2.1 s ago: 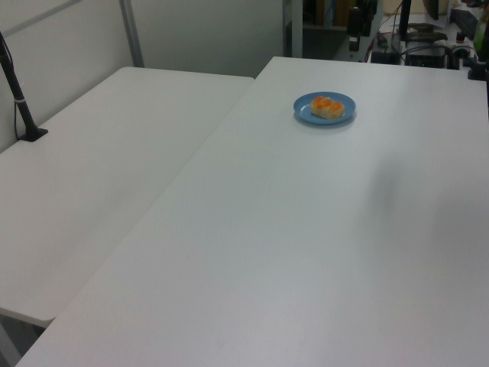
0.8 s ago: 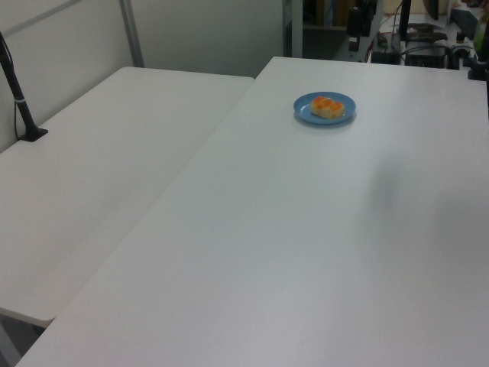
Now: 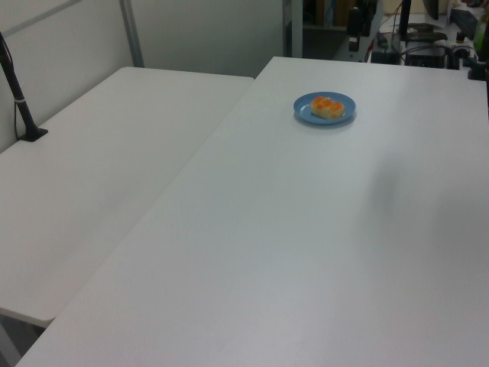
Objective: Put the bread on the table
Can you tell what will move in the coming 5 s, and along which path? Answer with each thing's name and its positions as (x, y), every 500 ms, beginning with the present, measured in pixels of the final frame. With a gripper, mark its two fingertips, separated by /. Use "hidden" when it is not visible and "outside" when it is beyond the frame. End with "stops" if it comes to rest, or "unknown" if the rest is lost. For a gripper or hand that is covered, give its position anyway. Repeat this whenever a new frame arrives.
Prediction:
gripper: (365, 37)/(354, 51) (365, 37)/(354, 51) (365, 37)/(354, 51) (368, 34)/(357, 48) (363, 37)/(351, 52) (350, 58)/(335, 71) (338, 79)/(319, 89) (341, 95)/(322, 105) (339, 102)/(321, 112) (334, 109)/(326, 114) (339, 88)/(334, 92)

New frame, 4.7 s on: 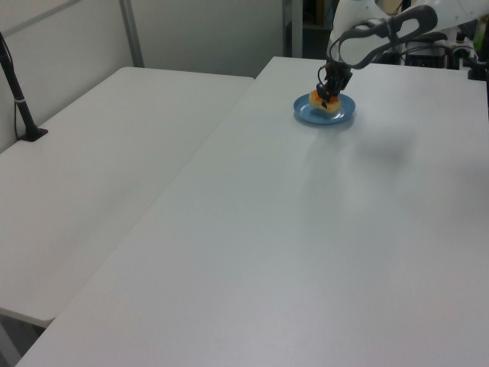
orange-topped bread: (325, 102) (327, 96) (342, 89) (374, 89) (390, 102) (399, 106) (405, 107) stops
gripper: (332, 103)/(325, 107) (343, 82)/(339, 87) (341, 93)/(338, 98) (387, 81)/(386, 85) (395, 102)/(395, 107) (405, 103)/(405, 109) (409, 100)/(409, 109) (409, 91)/(410, 106) (402, 40)/(389, 51) (391, 25)/(371, 36) (379, 28)/(358, 40)

